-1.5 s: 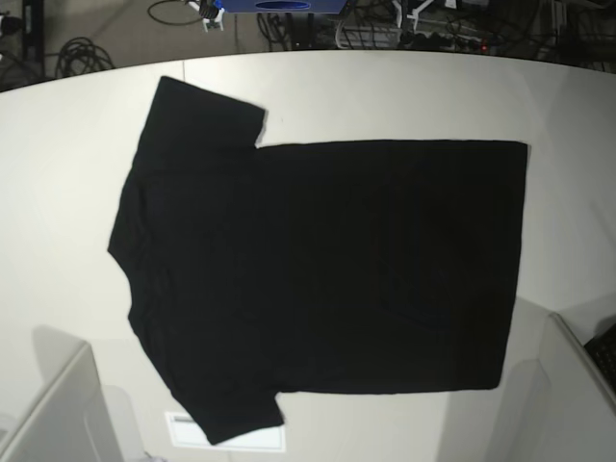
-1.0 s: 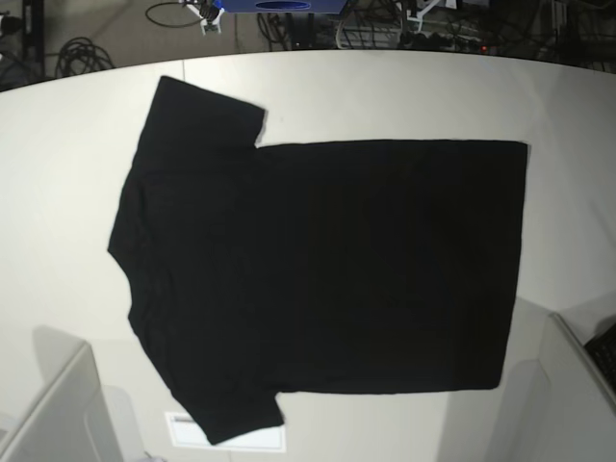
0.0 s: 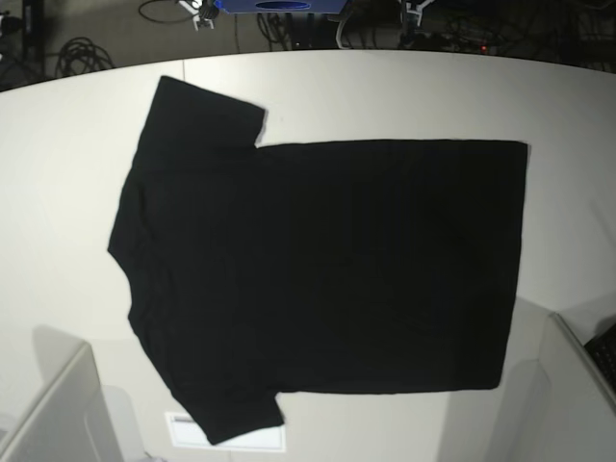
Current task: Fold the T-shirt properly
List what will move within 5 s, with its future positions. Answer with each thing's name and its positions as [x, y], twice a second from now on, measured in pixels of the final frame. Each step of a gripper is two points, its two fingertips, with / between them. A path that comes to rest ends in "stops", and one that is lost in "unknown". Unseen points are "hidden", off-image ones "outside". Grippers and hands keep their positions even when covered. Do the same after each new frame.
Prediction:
robot's left gripper: outside outside outside [566, 70]/[566, 70] [582, 93]/[582, 93] [604, 97]/[604, 97] [598, 104]/[573, 118] [557, 129]/[536, 143] [537, 146]/[518, 162] [525, 157]/[517, 165] [514, 132]/[513, 132]
robot's right gripper: outside outside [89, 38]/[89, 38] [100, 125]/[100, 125] [161, 165]/[129, 156] [147, 157]/[121, 143] [164, 146]/[145, 138] [160, 144]/[159, 143] [162, 144]/[162, 144] [163, 144]/[162, 144] [149, 114]/[149, 114]

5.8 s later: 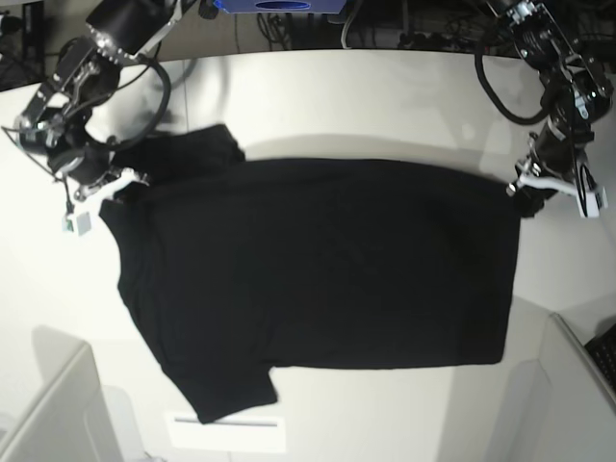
black T-shirt: [301, 267] [304, 278] [304, 282] [306, 286] [307, 286] [307, 286] [307, 286] [307, 286] [307, 286] [309, 281] [312, 268]
robot's left gripper: [525, 214]/[525, 215] [514, 235]/[513, 235] [510, 258]/[509, 258] [521, 269]/[521, 269] [516, 266]/[515, 267] [508, 279]/[508, 279] [567, 256]/[536, 287] [539, 185]/[516, 219] [531, 204]/[512, 236] [515, 210]/[515, 212] [524, 192]/[523, 193]
robot's right gripper: [129, 204]/[128, 204] [137, 254]/[137, 254] [157, 277]/[156, 277] [163, 290]/[162, 290] [168, 300]/[167, 300] [169, 304]/[168, 303] [161, 319]/[138, 310] [116, 216]/[105, 196] [120, 214]/[117, 192] [118, 231]/[116, 210] [112, 204]/[111, 203]

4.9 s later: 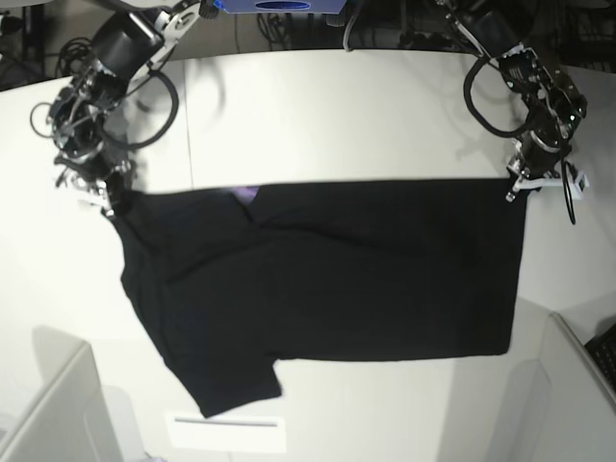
black T-shirt: [312, 275] [317, 224] [309, 196] [306, 186] stops
robot's left gripper: [520, 197]/[519, 199] [536, 148]/[534, 149] [525, 113]/[524, 114] [524, 108]/[523, 109] [576, 99]/[551, 123] [577, 123]/[549, 148] [587, 133]/[559, 157] [588, 133]/[559, 158] [588, 139]/[559, 164] [589, 223]/[553, 243] [537, 284]/[500, 298]
robot's right gripper: [113, 212]/[113, 211] [108, 168]/[108, 166] [93, 126]/[92, 124] [93, 115]/[92, 113] [81, 131]/[72, 112] [141, 282]/[124, 265] [155, 322]/[136, 304] [177, 319]/[154, 308] [165, 311]/[164, 310] [170, 316]/[169, 315] [161, 321]/[160, 321]

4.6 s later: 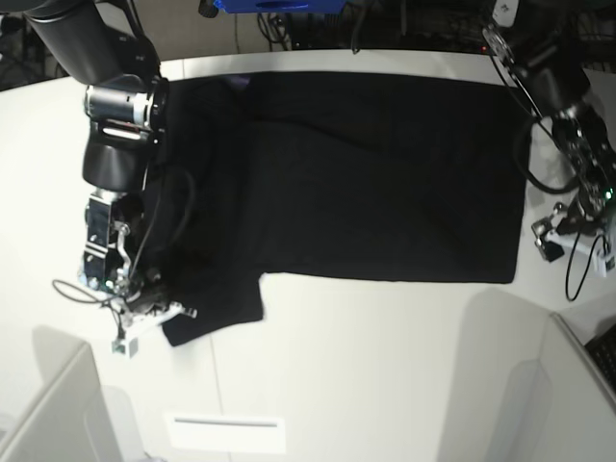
black T-shirt: [306, 185] [305, 185] [305, 185] [304, 184] [303, 183] [306, 171] [310, 156] [315, 145] [317, 141] [316, 138] [315, 134]
robot's left gripper: [582, 241]/[546, 260] [527, 287]/[490, 301] [527, 281]/[496, 293] [505, 286]/[505, 287] [509, 288]/[508, 288] [535, 250]/[534, 250] [528, 210]/[527, 210] [533, 179]/[532, 179] [528, 164]/[527, 164] [527, 155]/[526, 155] [521, 141]/[520, 141]
robot's right gripper: [161, 324]/[160, 323] [163, 320]/[162, 319] [162, 320]/[161, 319] [164, 310]/[163, 310] [155, 313]/[154, 313] [143, 296]/[142, 296] [137, 261]/[136, 261] [125, 209]/[124, 208] [136, 177]/[135, 177] [119, 159]/[118, 158] [122, 143]/[121, 142]

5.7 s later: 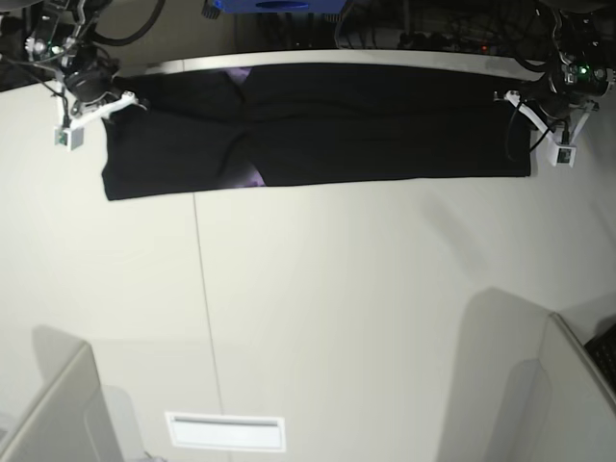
black T-shirt: [314, 128] [314, 128] [314, 128] [313, 128] [305, 158] [302, 169] stops
robot's left gripper: [526, 128]/[524, 128] [546, 130]/[516, 129] [534, 145]/[534, 145] [499, 145]/[499, 145] [484, 187]/[484, 187] [518, 210]/[518, 210] [568, 161]/[518, 162] [539, 161]/[498, 165] [547, 163]/[515, 165] [541, 166]/[541, 166] [551, 165]/[511, 167]
robot's right gripper: [118, 127]/[117, 126] [124, 131]/[108, 124] [133, 152]/[130, 151] [131, 156]/[131, 156] [126, 189]/[126, 189] [110, 205]/[110, 205] [101, 213]/[101, 213] [106, 206]/[106, 206] stops

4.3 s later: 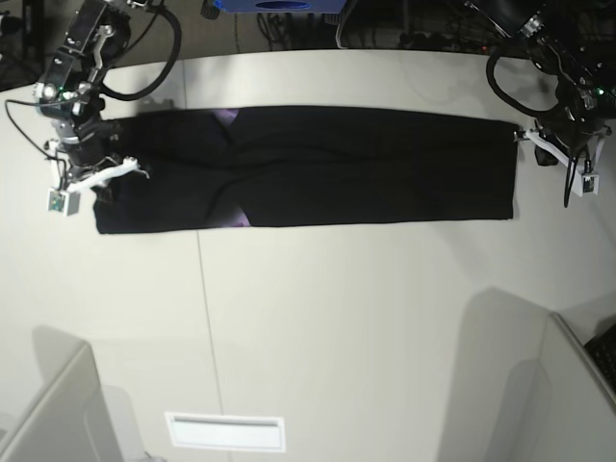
black T-shirt: [302, 169] [302, 169] [302, 169] [325, 171] [315, 170] [295, 170] [289, 170] [286, 170] stops
robot's left gripper: [544, 165]/[540, 166] [562, 166]/[519, 169] [522, 178]/[487, 180] [518, 177]/[515, 177] [473, 186]/[469, 185] [378, 198]/[374, 196] [353, 192]/[349, 190] [353, 190]/[349, 189] [337, 187]/[334, 185] [339, 186]/[335, 184] [341, 195]/[307, 179]

